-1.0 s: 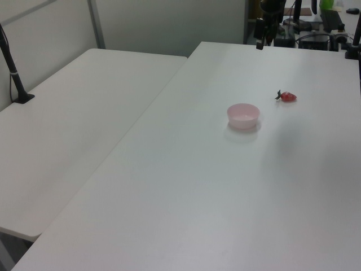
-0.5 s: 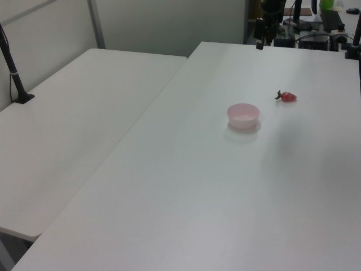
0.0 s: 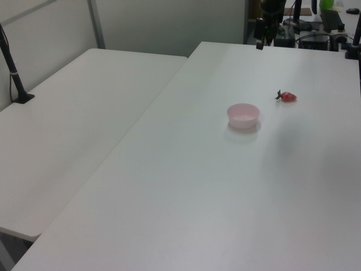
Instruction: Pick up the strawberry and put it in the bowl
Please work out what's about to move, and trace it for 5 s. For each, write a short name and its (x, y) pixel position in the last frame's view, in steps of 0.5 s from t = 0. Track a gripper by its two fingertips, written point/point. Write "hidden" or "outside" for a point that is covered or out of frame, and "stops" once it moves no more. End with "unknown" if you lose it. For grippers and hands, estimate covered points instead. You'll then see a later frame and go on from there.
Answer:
red strawberry: (287, 97) (287, 97) (287, 97) (287, 97) (287, 97) (286, 97) (281, 86) (255, 96) (241, 112) (243, 117) (243, 117)
gripper: (272, 39)/(260, 50) (274, 38)/(267, 50) (287, 51)/(284, 65) (290, 72)/(288, 86) (290, 89)/(289, 103) (287, 96)/(285, 103) (282, 90)/(281, 95) (257, 90)/(254, 94) (240, 110)/(235, 116) (241, 102)/(229, 112) (254, 71)/(240, 81)

